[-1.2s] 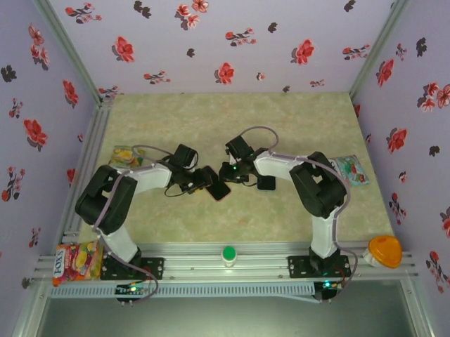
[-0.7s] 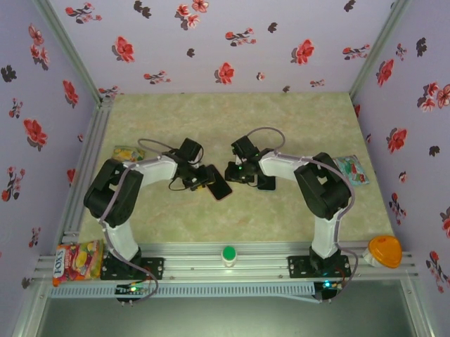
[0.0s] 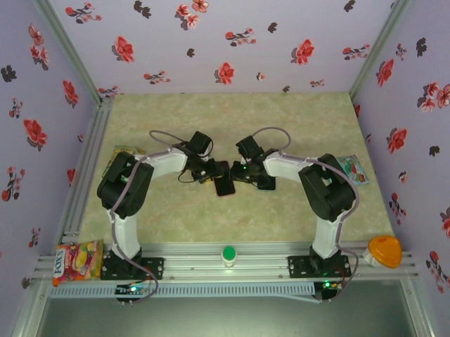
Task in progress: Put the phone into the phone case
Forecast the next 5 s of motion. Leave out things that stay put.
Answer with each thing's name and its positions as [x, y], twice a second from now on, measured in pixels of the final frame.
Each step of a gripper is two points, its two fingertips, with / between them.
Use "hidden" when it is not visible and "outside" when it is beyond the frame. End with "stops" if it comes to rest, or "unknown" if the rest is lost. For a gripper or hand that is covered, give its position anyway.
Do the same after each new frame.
black phone in pink case: [224, 178] [231, 176] [232, 172] stops
robot's left gripper: [214, 179]/[222, 175] [224, 170]/[232, 167] [227, 165]/[234, 163] [215, 169]/[222, 166] [216, 172]/[223, 170] [218, 178]/[225, 175] [222, 184]/[229, 181] [214, 176]/[222, 174] [157, 151]/[178, 142] [133, 145]/[157, 140] [123, 150]/[148, 148]
robot's right gripper: [232, 178]/[238, 179] [235, 178]/[241, 180] [234, 177]/[241, 179] [235, 176]/[243, 178] [234, 169]/[243, 171] [234, 167]/[243, 169] [234, 167]/[244, 169] [237, 159]/[247, 161] [272, 147]/[295, 152] [296, 148]/[319, 153] [303, 150]/[327, 155]

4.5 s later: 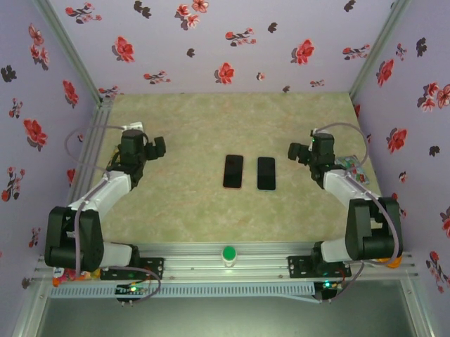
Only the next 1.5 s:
robot's left gripper: [133, 145]/[158, 140] [123, 150]/[148, 148] [128, 163]/[152, 162] [125, 157]/[149, 156]
robot's right gripper: [296, 148]/[319, 153] [303, 150]/[327, 155] stops

